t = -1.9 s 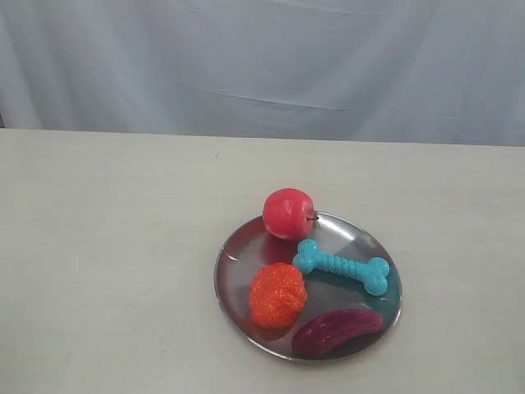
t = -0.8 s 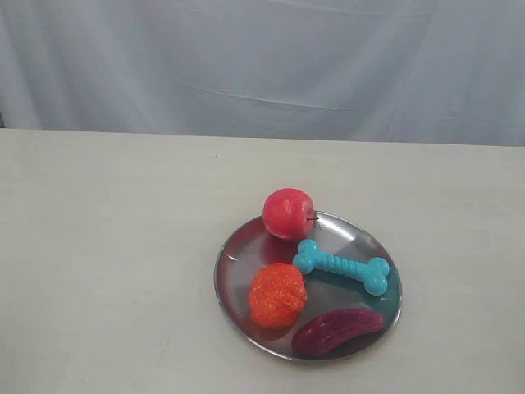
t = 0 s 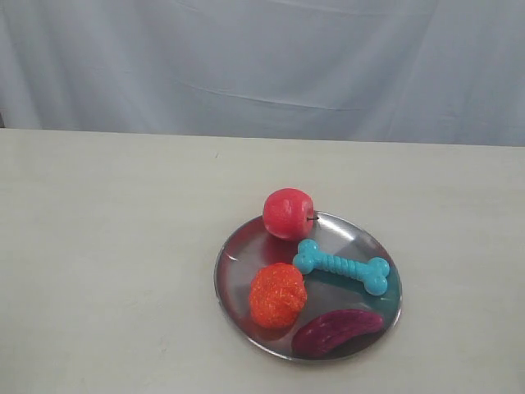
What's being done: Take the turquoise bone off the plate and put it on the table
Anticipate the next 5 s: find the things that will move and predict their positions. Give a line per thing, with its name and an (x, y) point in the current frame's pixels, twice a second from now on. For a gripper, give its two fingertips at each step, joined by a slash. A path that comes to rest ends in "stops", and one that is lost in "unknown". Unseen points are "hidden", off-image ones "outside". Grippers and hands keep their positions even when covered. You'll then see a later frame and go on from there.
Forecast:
turquoise toy bone: (341, 267) (341, 267) (341, 267) (341, 267) (341, 267) (341, 267) (341, 267) (341, 267) (340, 264) (338, 259) (336, 255)
purple sweet potato: (336, 331) (336, 331) (336, 331) (336, 331) (336, 331) (336, 331) (336, 331) (336, 331) (336, 328) (338, 323) (341, 318)
robot's right gripper: outside outside outside outside (462, 80)/(462, 80) (409, 176)/(409, 176) (374, 221)/(377, 219) (325, 260)/(345, 236) (324, 284)/(343, 261) (323, 284)/(342, 257) (318, 259)/(338, 231)

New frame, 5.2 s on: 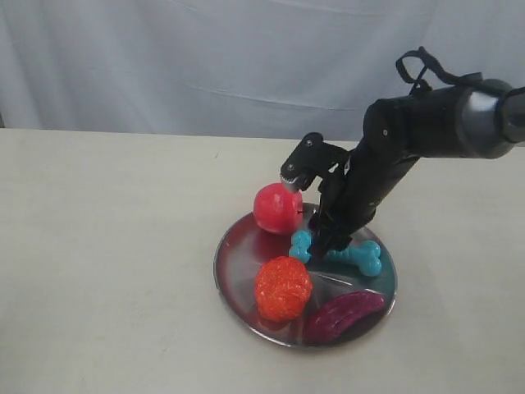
turquoise toy bone: (336, 253) (336, 253) (335, 240) (394, 170) (453, 217) (432, 262) (422, 264) stops
red apple: (278, 209) (277, 209) (277, 204) (288, 233) (271, 226) (263, 221) (274, 223) (274, 226) (269, 223) stops
purple sweet potato: (342, 315) (342, 315) (332, 318) stops
robot's right gripper: (317, 247)/(337, 218) (321, 271)/(338, 243) (325, 258)/(336, 244) (390, 158)/(413, 151) (431, 216)/(455, 213) (416, 258)/(437, 256) (407, 260)/(441, 256) (429, 216)/(454, 214) (425, 64)/(425, 64) outside outside

